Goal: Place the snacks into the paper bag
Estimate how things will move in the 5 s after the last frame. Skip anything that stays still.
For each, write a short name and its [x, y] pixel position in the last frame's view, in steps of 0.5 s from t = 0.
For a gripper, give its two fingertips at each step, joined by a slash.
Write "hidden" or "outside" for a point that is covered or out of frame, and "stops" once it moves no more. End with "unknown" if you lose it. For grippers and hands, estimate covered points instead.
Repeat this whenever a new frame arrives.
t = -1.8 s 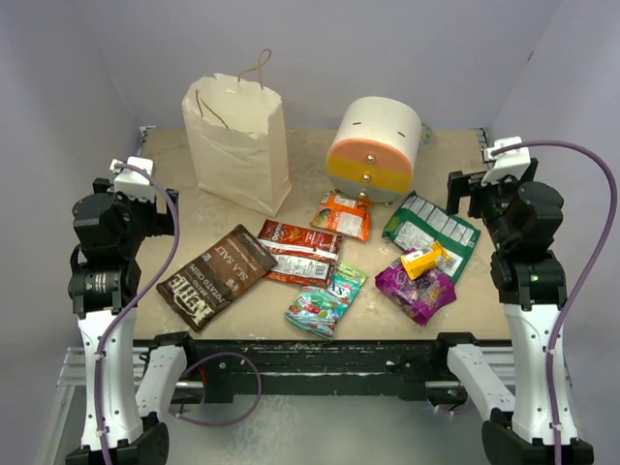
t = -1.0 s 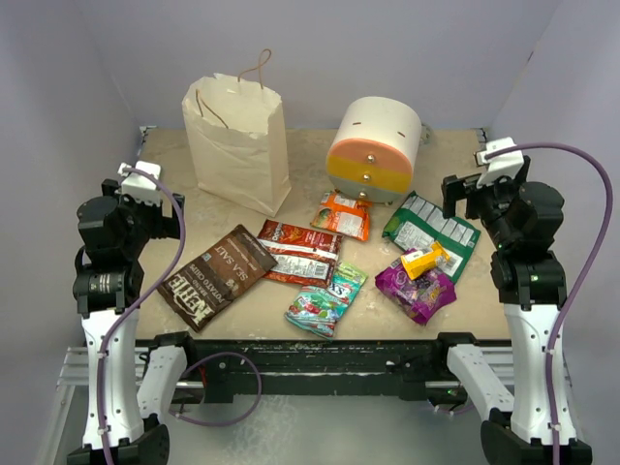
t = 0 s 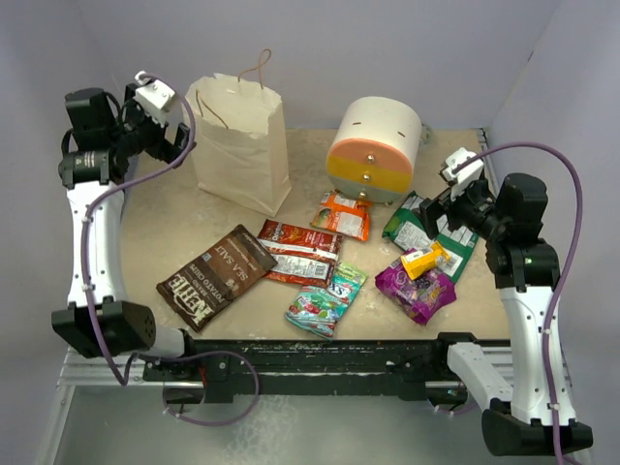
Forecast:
paper bag: [238, 143] [238, 143] [238, 143] [238, 144] [230, 155] [224, 159] stops
robot's left gripper: [164, 117]/[195, 142] [169, 84]/[188, 117] [199, 93]/[212, 125] [206, 119]/[214, 141] [215, 147]/[220, 160] [224, 151]/[229, 164] [205, 131]/[222, 157] [166, 151]/[198, 181] [190, 230]/[209, 258] [246, 238]/[247, 270] [272, 243]/[262, 266]
robot's right gripper: [414, 208]/[447, 181] [412, 211]/[444, 185] [410, 213]/[441, 187] [410, 216]/[440, 190] [408, 216]/[438, 190] [408, 218]/[438, 191] [407, 220]/[438, 194] [407, 217]/[436, 191] [406, 216]/[436, 190] [395, 235]/[419, 212] [398, 233]/[423, 210]

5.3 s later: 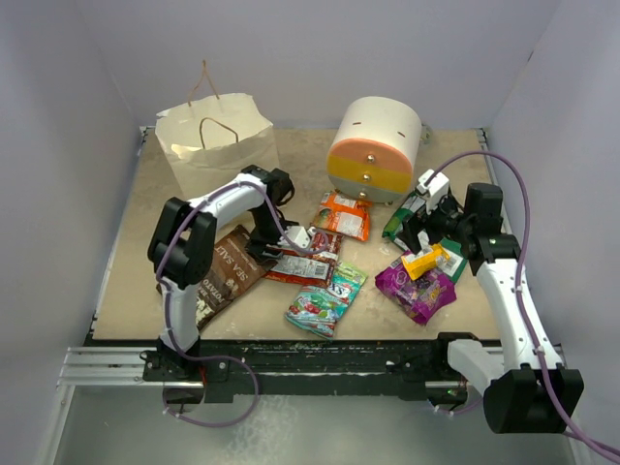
brown Kettle chips bag: [216, 277] [217, 277] [224, 271] [225, 263] [217, 255] [226, 229] [248, 209] [267, 201] [283, 195] [301, 187] [310, 178]
robot's left gripper: [272, 248]/[261, 266] [262, 260]/[258, 265] [256, 245]/[256, 245] [236, 244]/[236, 244] [189, 223]/[189, 223] [192, 200]/[192, 200] [237, 180]/[237, 180] [253, 176]/[253, 176] [262, 175]/[262, 175] [256, 154]/[268, 179] [248, 143]/[266, 185]
robot's right gripper: [397, 233]/[422, 209] [397, 233]/[422, 210] [397, 233]/[422, 210] [397, 233]/[422, 210] [397, 233]/[422, 210] [376, 222]/[395, 192] [308, 214]/[314, 175] [274, 221]/[277, 194] [276, 207]/[276, 207] [299, 197]/[299, 196] [319, 184]/[319, 183]

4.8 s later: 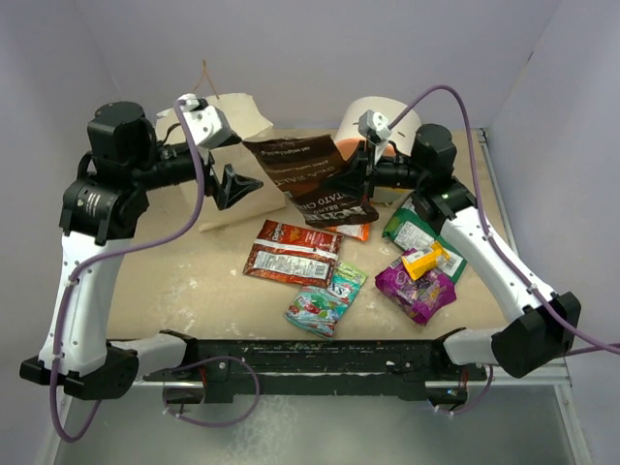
brown Kettle chips bag: [311, 179] [308, 178] [301, 177] [275, 164] [249, 150] [222, 84] [202, 52] [198, 44] [189, 54] [203, 69] [212, 100]
robot's left gripper: [243, 139]/[263, 180] [275, 152]/[285, 188] [285, 170]/[286, 188] [281, 175]/[281, 175] [233, 141]/[233, 141] [198, 68]/[198, 68] [183, 22]/[183, 22] [174, 12]/[174, 12] [169, 33]/[169, 33] [186, 49]/[186, 49] [196, 77]/[196, 77]
robot's right gripper: [319, 183]/[319, 182] [318, 186]/[318, 186] [317, 186]/[317, 186] [314, 192]/[312, 183] [326, 201]/[330, 172] [336, 218]/[341, 188] [345, 229]/[351, 198] [346, 232]/[352, 202] [346, 234]/[353, 203] [348, 234]/[355, 203] [352, 232]/[361, 201]

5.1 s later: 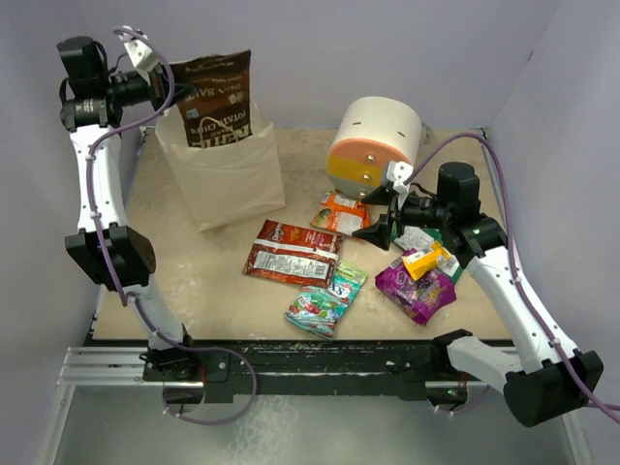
brown Kettle chips bag: [213, 105] [220, 156] [223, 166] [220, 162] [219, 170] [223, 177] stops
robot's left gripper: [198, 85]/[198, 85] [209, 144]/[209, 144] [212, 146]/[212, 146] [208, 139]/[208, 139] [210, 153]/[210, 153] [218, 162]/[219, 164] [212, 156]/[216, 162] [196, 134]/[207, 149] [179, 118]/[196, 137] [166, 119]/[189, 140] [151, 163]/[186, 184]
robot's right gripper: [352, 232]/[361, 201] [352, 230]/[361, 199] [351, 229]/[361, 198] [350, 229]/[360, 198] [350, 232]/[359, 202] [350, 233]/[360, 203] [350, 232]/[360, 202] [352, 233]/[362, 202] [338, 243]/[346, 214] [310, 249]/[315, 222] [294, 244]/[303, 219]

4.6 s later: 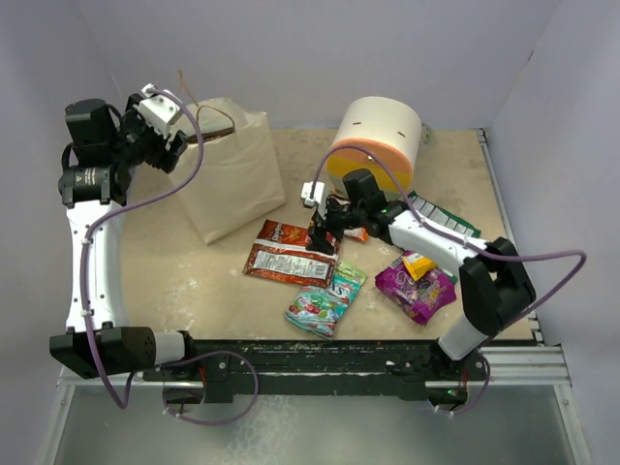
red Doritos bag: [294, 254] [294, 254] [294, 254] [294, 255] [294, 255] [294, 255] [294, 255] [294, 239] [288, 214] [280, 187] [274, 163]
robot's left gripper: [160, 123]/[187, 144] [155, 177]/[190, 197] [163, 200]/[198, 218] [175, 218]/[206, 239] [177, 224]/[206, 247] [176, 223]/[205, 247] [177, 226]/[206, 250] [184, 227]/[210, 250] [195, 202]/[221, 229] [204, 175]/[228, 198] [226, 170]/[245, 188]
robot's right gripper: [305, 248]/[311, 220] [293, 246]/[302, 222] [294, 257]/[302, 236] [296, 255]/[303, 237] [283, 235]/[292, 215] [288, 248]/[296, 229] [289, 243]/[292, 237] [293, 226]/[294, 225] [291, 198]/[292, 197] [293, 169]/[294, 168] [290, 144]/[290, 144]

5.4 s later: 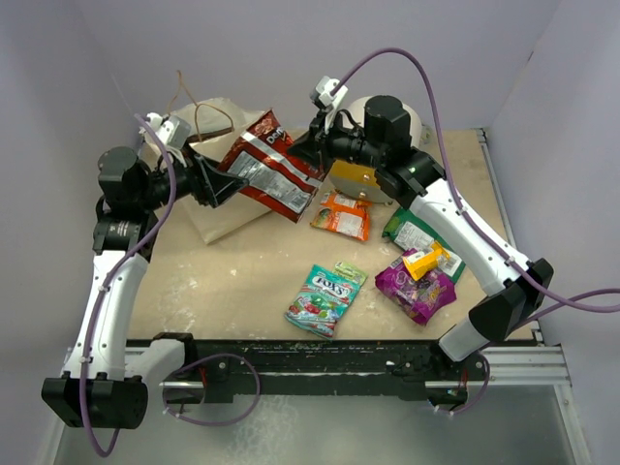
red Doritos bag: [274, 166] [272, 170] [253, 191] [234, 213] [182, 198] [140, 166] [144, 128] [155, 92] [166, 68] [186, 69] [199, 89]
robot's left gripper: [236, 168]/[248, 178] [242, 174]/[243, 175] [226, 175]/[226, 175] [202, 191]/[202, 191] [158, 186]/[158, 186] [115, 134]/[115, 134] [111, 82]/[111, 82] [122, 41]/[122, 41] [144, 31]/[144, 31] [161, 37]/[161, 37] [182, 60]/[182, 60]
robot's right gripper: [287, 148]/[288, 147] [285, 150]/[286, 149] [281, 180]/[290, 159] [304, 211]/[310, 178] [322, 245]/[325, 215] [343, 244]/[349, 217] [345, 242]/[352, 214] stops

